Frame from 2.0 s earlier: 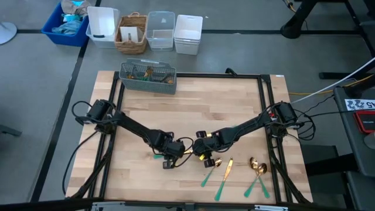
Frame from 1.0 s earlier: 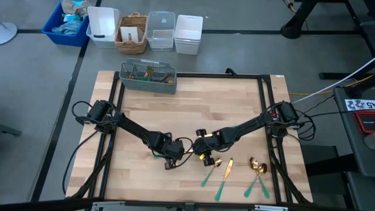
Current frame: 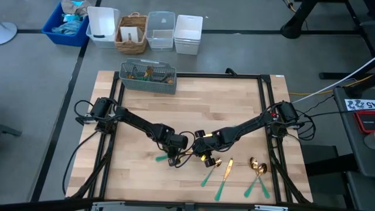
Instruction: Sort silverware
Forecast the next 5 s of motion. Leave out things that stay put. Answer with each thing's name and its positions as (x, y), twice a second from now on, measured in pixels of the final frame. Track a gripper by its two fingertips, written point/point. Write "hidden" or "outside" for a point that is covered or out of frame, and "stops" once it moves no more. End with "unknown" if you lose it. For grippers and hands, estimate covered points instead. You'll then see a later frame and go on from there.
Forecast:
gold knife with green handle: (176, 154) (178, 155) (178, 155) (183, 154) (186, 155) (187, 155) (187, 155) (188, 155) (188, 155) (188, 153) (186, 145)
robot's left gripper: (176, 154)/(176, 155) (178, 155)/(178, 156) (178, 155)/(178, 156) (182, 155)/(183, 156) (185, 155)/(186, 156) (186, 155)/(186, 156) (187, 155)/(187, 156) (188, 155)/(188, 156) (189, 155)/(189, 155) (189, 154)/(189, 155) (176, 136)/(177, 137)
robot's right gripper: (197, 154)/(196, 150) (203, 149)/(202, 146) (217, 143)/(216, 139) (210, 148)/(209, 145) (207, 151)/(205, 148) (206, 152)/(204, 149) (205, 149)/(203, 146) (204, 149)/(202, 146) (203, 148)/(202, 147) (202, 148)/(202, 147) (200, 141)/(200, 141)

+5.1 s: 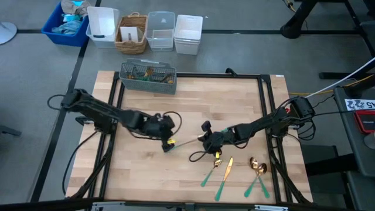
gold knife with green handle: (185, 144) (175, 120) (172, 80) (170, 79) (168, 79) (166, 79) (162, 80) (159, 81) stops
robot's left gripper: (173, 133)/(174, 134) (151, 130)/(152, 131) (147, 130)/(148, 131) (146, 128)/(147, 129) (146, 128)/(147, 129) (146, 129)/(147, 130) (147, 129)/(147, 130) (147, 129)/(148, 130) (158, 133)/(158, 134) (172, 131)/(172, 132) (184, 144)/(185, 145)
robot's right gripper: (199, 139)/(199, 139) (189, 118)/(189, 118) (187, 79)/(187, 79) (184, 68)/(184, 68) (181, 75)/(180, 75) (177, 78)/(176, 78) (177, 78)/(176, 78) (178, 77)/(175, 76) (196, 82)/(196, 78) (227, 124)/(227, 120) (231, 147)/(230, 143)

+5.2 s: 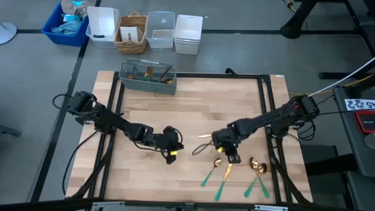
small gold spoon with green handle: (212, 172) (212, 172) (212, 172) (211, 172) (208, 173) (195, 163) (177, 131) (179, 97) (177, 78) (172, 79) (167, 80)
robot's left gripper: (184, 147)/(184, 148) (181, 155)/(181, 156) (180, 157)/(180, 158) (180, 157)/(180, 158) (180, 156)/(180, 157) (171, 154)/(171, 156) (163, 150)/(163, 151) (163, 148)/(163, 149) (170, 144)/(170, 145) (160, 125)/(160, 126) (157, 126)/(157, 128)
robot's right gripper: (227, 155)/(226, 151) (221, 158)/(221, 153) (220, 161)/(220, 157) (219, 163)/(219, 159) (218, 162)/(218, 160) (207, 155)/(207, 155) (188, 120)/(188, 120) (195, 65)/(195, 65) (193, 66)/(193, 66) (189, 66)/(189, 66) (182, 73)/(182, 72)

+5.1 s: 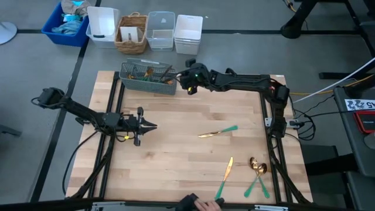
robot's right gripper: (182, 74)/(182, 73) (183, 72)/(183, 68) (207, 106)/(207, 102) (240, 142)/(239, 138) (253, 160)/(253, 156) (250, 178)/(252, 175) (254, 183)/(258, 182) (255, 179)/(259, 178) (256, 178)/(259, 177) stops

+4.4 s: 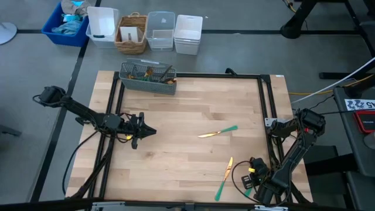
large gold spoon with green handle: (255, 180) (255, 180) (255, 180) (255, 180) (255, 179) (252, 177) (247, 172) (241, 168) (233, 159) (231, 156) (231, 156)
large gold spoon with green handle: hidden hidden hidden hidden hidden hidden hidden (240, 164) (235, 158) stops
robot's right gripper: (256, 178)/(259, 177) (258, 180)/(262, 178) (259, 179)/(263, 178) (260, 179)/(264, 178) (260, 178)/(264, 177) (257, 174)/(261, 173) (250, 170)/(251, 169) (242, 165)/(242, 165) (232, 154)/(232, 154) (230, 149)/(230, 149) (232, 153)/(232, 152)

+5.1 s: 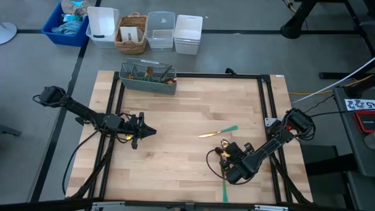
large gold spoon with green handle: (231, 156) (231, 157) (230, 154) (224, 137) (210, 105) (193, 84) (175, 69) (169, 68) (166, 72) stops
robot's right gripper: (232, 153)/(232, 153) (229, 153)/(233, 150) (228, 150)/(229, 150) (228, 132)/(229, 132) (214, 96)/(214, 95) (188, 81)/(188, 81) (168, 62)/(168, 61) (168, 62)/(168, 62) (167, 68)/(167, 67) stops

